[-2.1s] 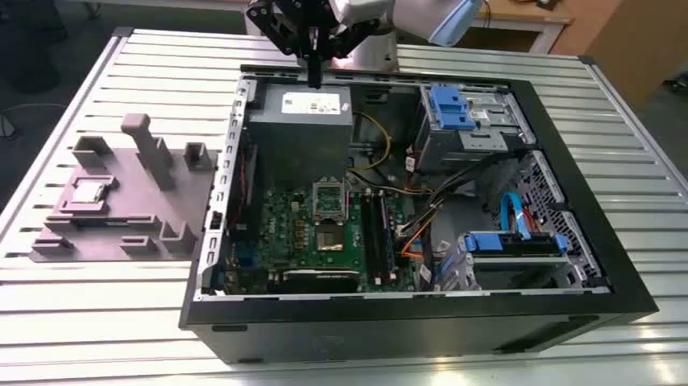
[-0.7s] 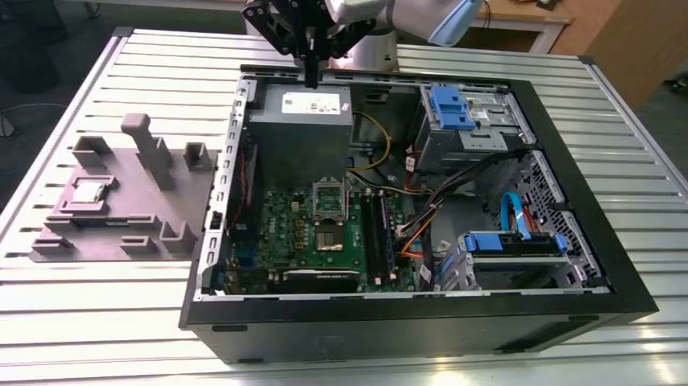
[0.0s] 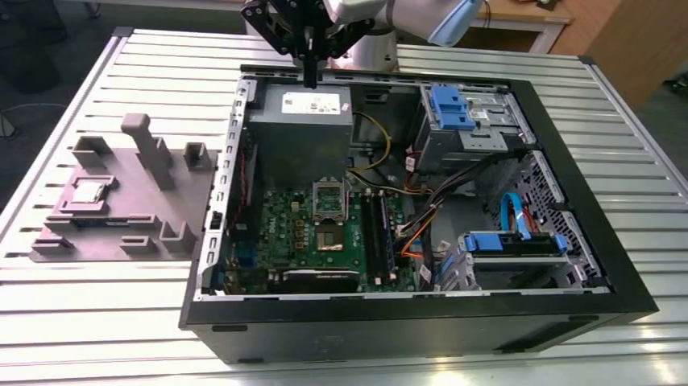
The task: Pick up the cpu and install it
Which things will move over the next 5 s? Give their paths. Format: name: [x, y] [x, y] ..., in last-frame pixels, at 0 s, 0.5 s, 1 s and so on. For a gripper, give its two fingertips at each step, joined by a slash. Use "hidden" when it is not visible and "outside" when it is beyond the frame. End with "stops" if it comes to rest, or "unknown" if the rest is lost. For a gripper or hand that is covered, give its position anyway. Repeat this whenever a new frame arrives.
gripper: [313, 88]/[313, 88] [310, 88]/[310, 88] [306, 88]/[306, 88] [305, 88]/[305, 88] [301, 88]/[301, 88] [300, 88]/[299, 88] stops

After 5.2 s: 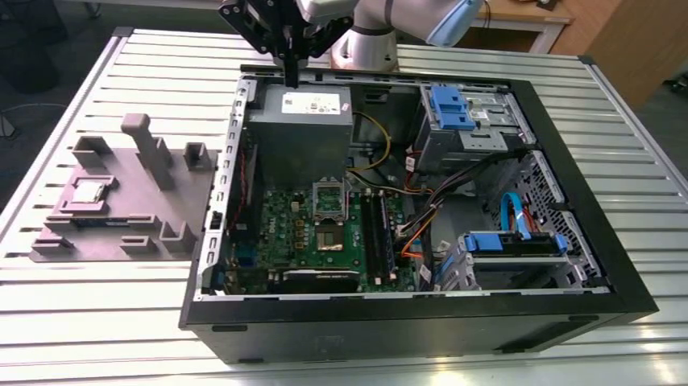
gripper: [295, 88]/[295, 88] [292, 88]/[292, 88] [286, 88]/[286, 88] [281, 88]/[281, 88] [276, 88]/[275, 88] [272, 88]/[271, 88] [269, 88]/[268, 88] [261, 88]/[260, 88] [249, 88]/[249, 88] [234, 87]/[234, 87] [213, 87]/[213, 87]

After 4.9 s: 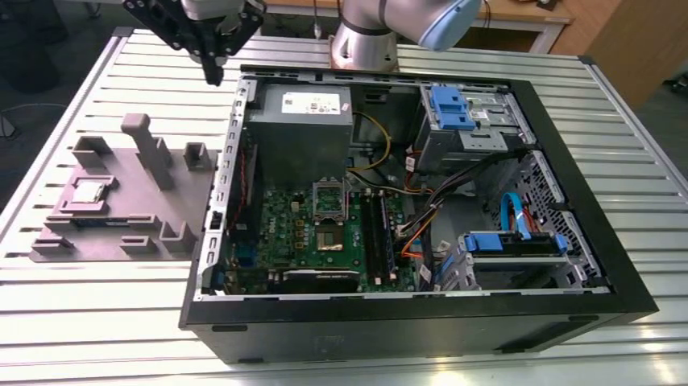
gripper: [217, 87]/[217, 87] [197, 87]/[197, 87] [176, 87]/[176, 87] [156, 87]/[155, 87] [130, 88]/[130, 87] [101, 88]/[101, 88] [80, 88]/[80, 88] [59, 88]/[59, 88] [37, 88]/[37, 88] [26, 88]/[26, 88] [26, 88]/[26, 88]

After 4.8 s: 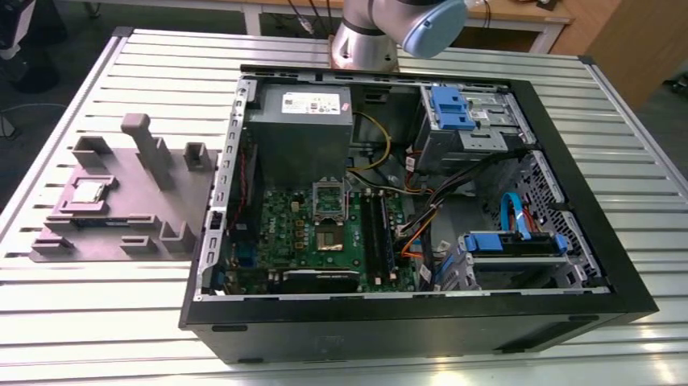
gripper: [26, 88]/[26, 88] [26, 88]/[26, 88] [26, 88]/[26, 88] [32, 88]/[20, 88] [40, 89]/[11, 87] [46, 91]/[5, 90] [47, 92]/[6, 91] [49, 95]/[8, 94] stops

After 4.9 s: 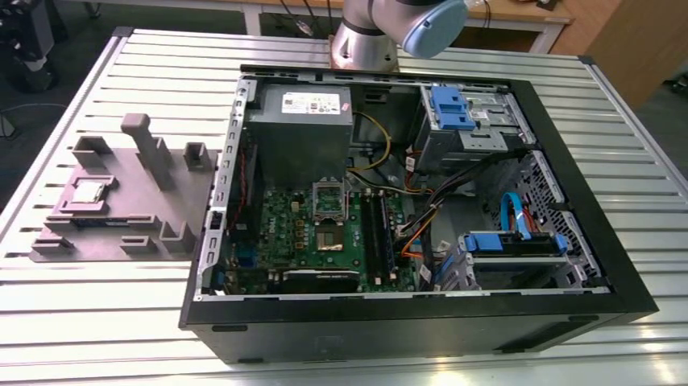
gripper: [51, 97]/[10, 96] [51, 98]/[11, 97] [52, 99]/[12, 97] [52, 99]/[12, 98] [53, 100]/[13, 99] [53, 100]/[13, 99] [54, 102]/[14, 101] [55, 105]/[15, 104] [57, 110]/[18, 109] [59, 112]/[19, 113] [60, 113]/[19, 114]

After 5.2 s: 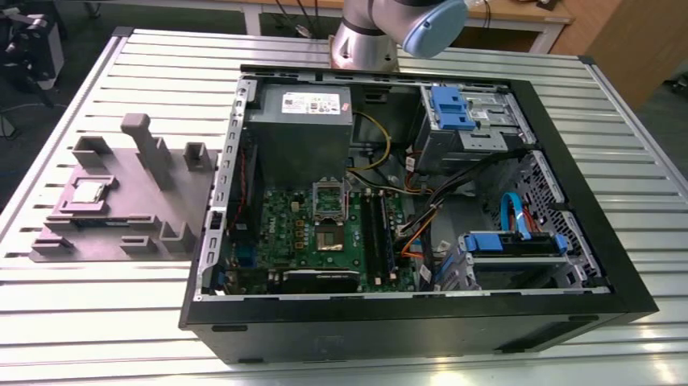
gripper: [60, 114]/[19, 115] [61, 114]/[20, 115] [61, 116]/[21, 117] [63, 118]/[23, 119] [64, 120]/[24, 121] [65, 122]/[25, 124] [67, 125]/[27, 127] [68, 129]/[28, 132] stops

